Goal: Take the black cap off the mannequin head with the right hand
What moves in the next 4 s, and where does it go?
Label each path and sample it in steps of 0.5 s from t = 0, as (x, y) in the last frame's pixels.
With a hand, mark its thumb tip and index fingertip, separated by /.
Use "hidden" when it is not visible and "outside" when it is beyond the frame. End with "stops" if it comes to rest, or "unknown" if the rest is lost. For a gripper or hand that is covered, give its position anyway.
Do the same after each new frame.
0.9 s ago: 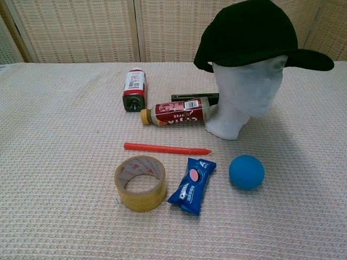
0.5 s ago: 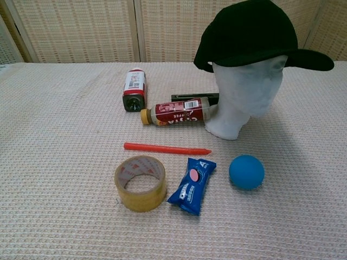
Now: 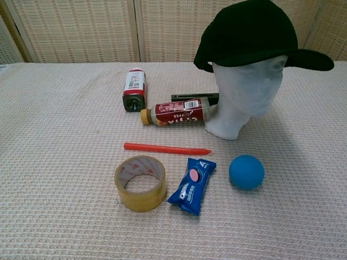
black baseball cap: (255, 39) (255, 39) (254, 36) (257, 30) (269, 21) (278, 20) (311, 55) (318, 87) (316, 111)
black robot hand: outside (346, 88)/(327, 42) (324, 75)/(310, 48) (310, 56)/(302, 28) (323, 17)/(314, 0) outside outside (343, 113)/(337, 81) (345, 94)/(333, 71)

